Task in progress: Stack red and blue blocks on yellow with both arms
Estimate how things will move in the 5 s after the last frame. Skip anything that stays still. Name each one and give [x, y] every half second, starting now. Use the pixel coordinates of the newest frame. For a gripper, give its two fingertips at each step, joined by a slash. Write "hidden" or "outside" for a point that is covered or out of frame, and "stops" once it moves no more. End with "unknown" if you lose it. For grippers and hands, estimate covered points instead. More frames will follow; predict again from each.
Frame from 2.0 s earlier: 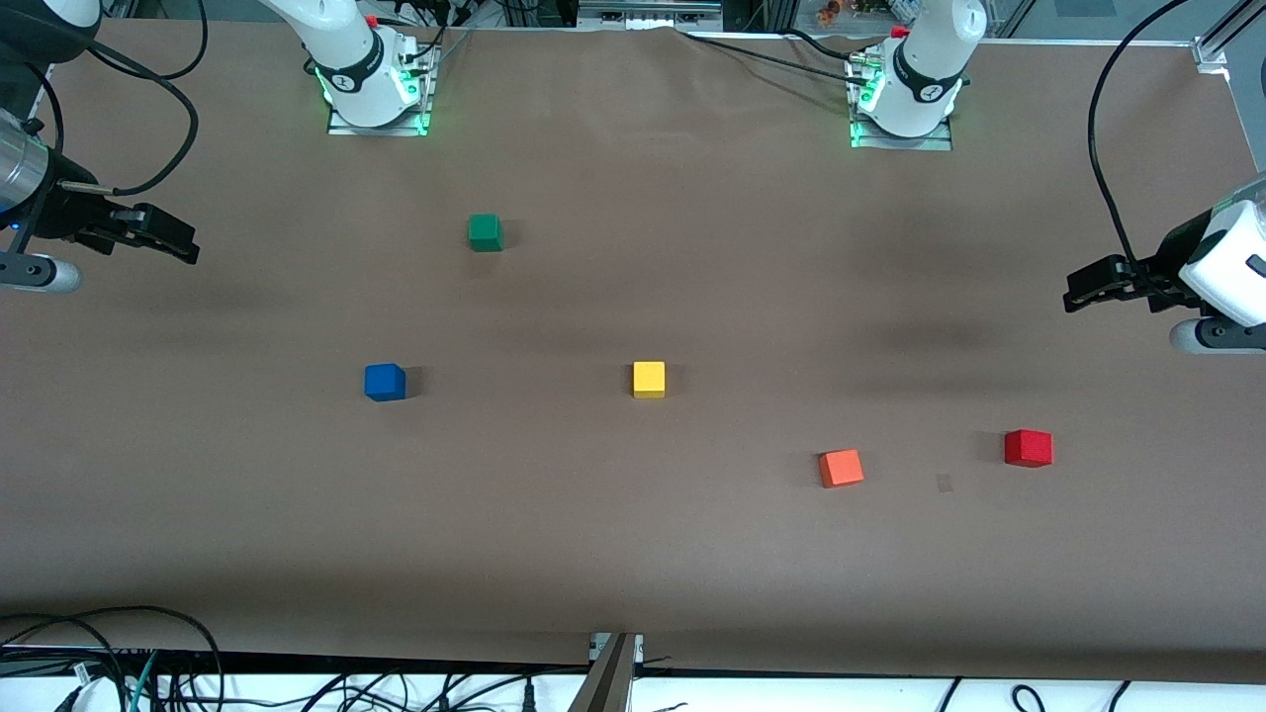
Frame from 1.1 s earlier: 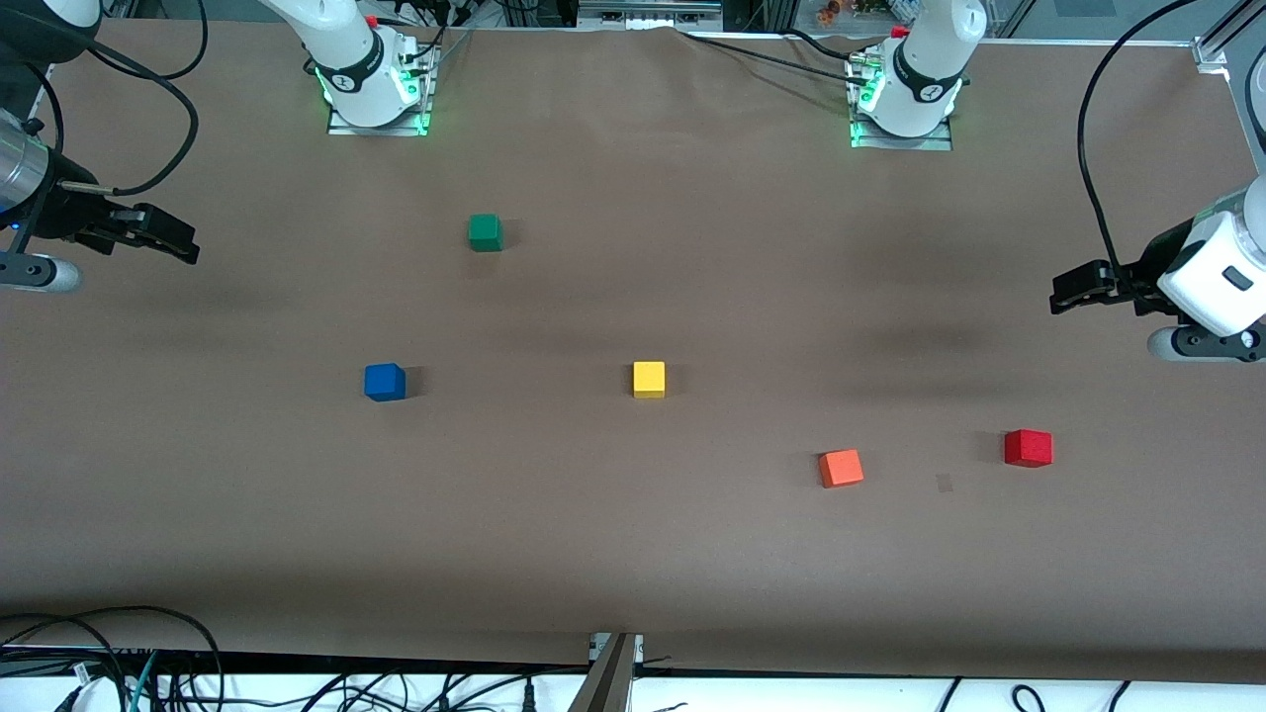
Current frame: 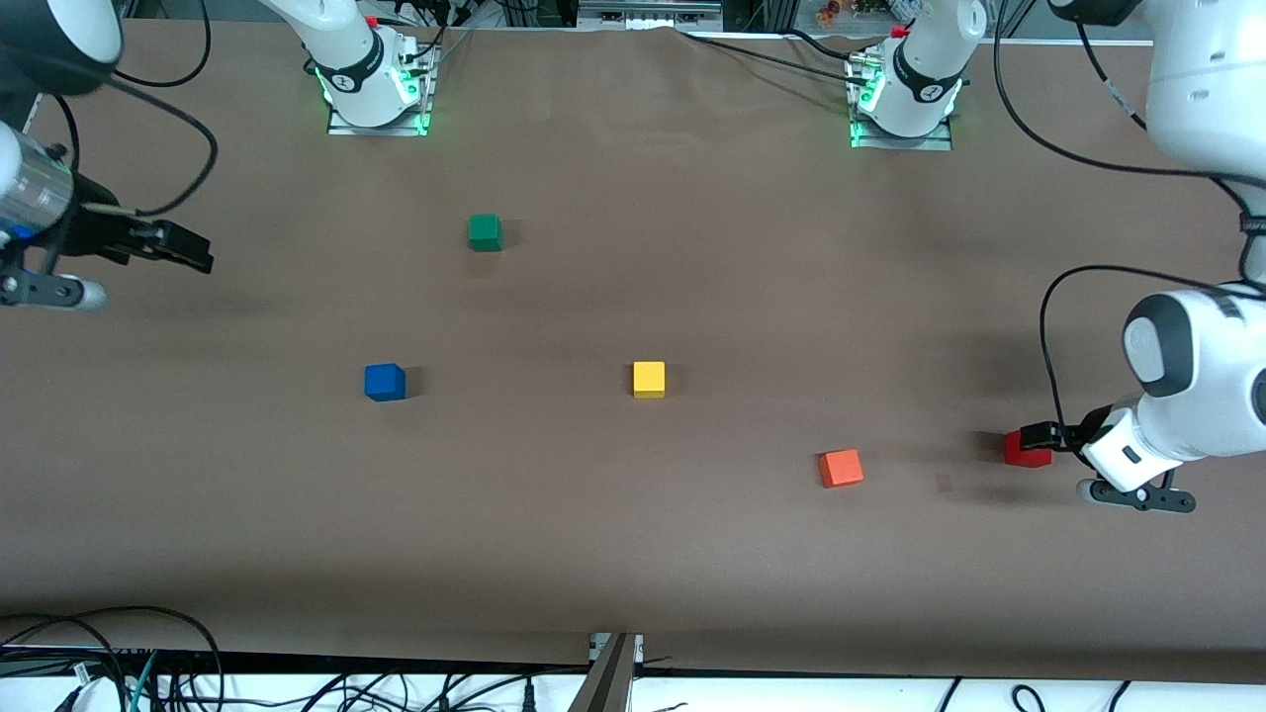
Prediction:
red block: [1029, 447] [1029, 447] [1025, 447] [1008, 470] [818, 425] [736, 400] [695, 386] [655, 371] stops
blue block: [386, 382] [386, 382] [386, 382] [386, 382] [386, 382] [377, 385] [365, 389] [353, 393] [367, 388] [407, 382] [439, 375]
robot's left gripper: [1023, 445]/[1082, 453] [1008, 444]/[1061, 451] [1004, 440]/[1044, 446] [1000, 462]/[1033, 469] [816, 433]/[852, 441] [659, 372]/[693, 376] [631, 361]/[664, 363] stops
robot's right gripper: [131, 257]/[206, 266] [162, 279]/[234, 282] [238, 332]/[302, 331] [318, 391]/[375, 387] [346, 393]/[398, 389] [357, 383]/[406, 378] [360, 378]/[390, 375] [331, 386]/[365, 381] [340, 382]/[376, 377] [392, 371]/[428, 368] [422, 368]/[458, 367]

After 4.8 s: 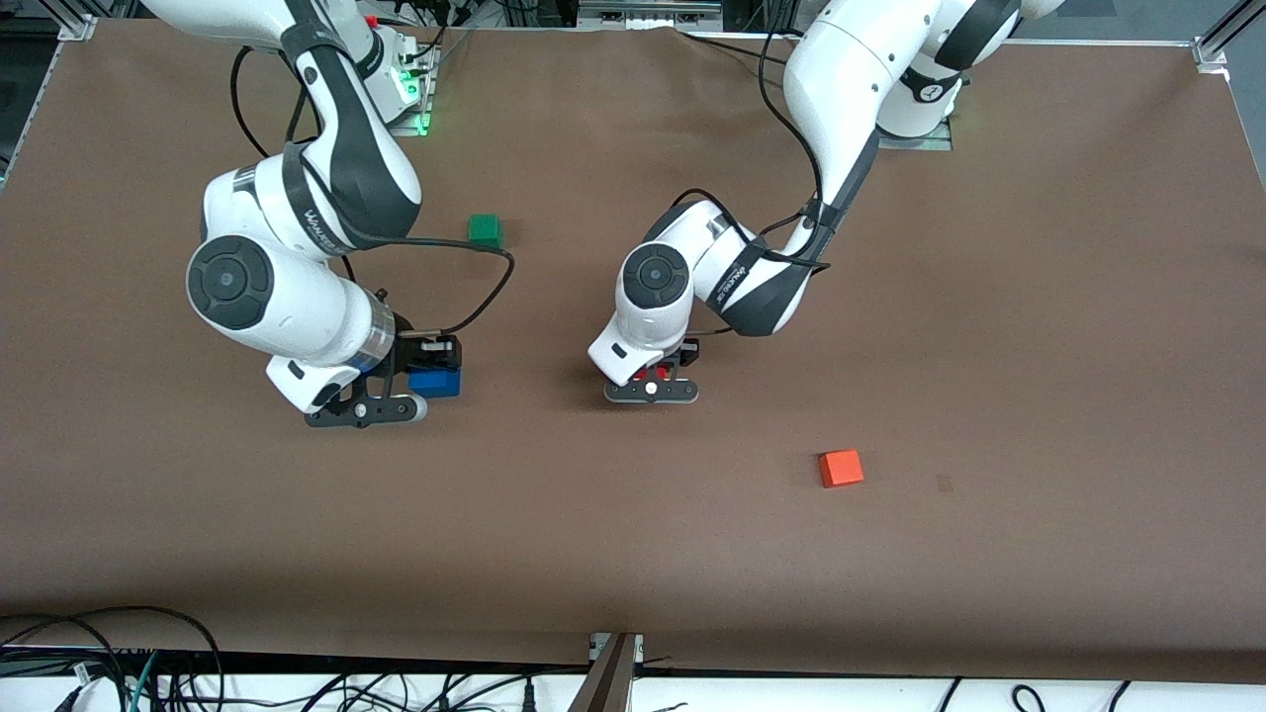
blue block: [435, 376] [446, 374] [456, 372] [473, 369] [541, 366] [645, 362] [647, 361] [649, 356] [649, 353] hidden [649, 352]
robot's left gripper: [632, 363]/[664, 364] [631, 365]/[663, 365] [629, 365]/[667, 365] [661, 383]/[718, 377] [887, 431]/[957, 419] [1065, 375]/[1142, 365] [1062, 366]/[1139, 359] [1057, 353]/[1134, 346] [1062, 309]/[1139, 301] [1049, 295]/[1123, 287] [1052, 291]/[1125, 283]
robot's right gripper: [413, 368]/[449, 366] [436, 364]/[471, 362] [443, 362]/[479, 361] [447, 360]/[483, 360] [526, 356]/[561, 356] [625, 353]/[659, 353] [626, 355]/[660, 355] [631, 350]/[664, 351] [633, 348]/[665, 349] [629, 349]/[666, 350] [609, 348]/[667, 351]

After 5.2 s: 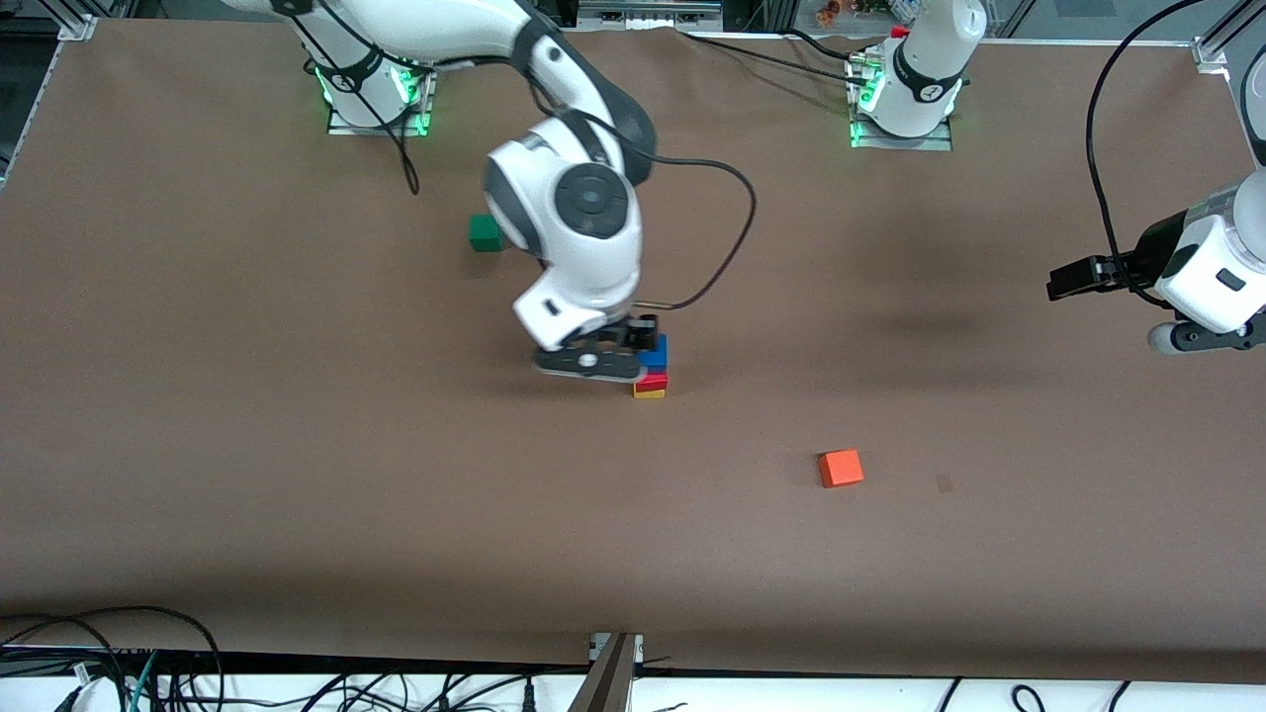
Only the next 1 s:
robot's right gripper: [567, 347]/[629, 355] [359, 352]/[424, 377] [192, 280]/[254, 294]

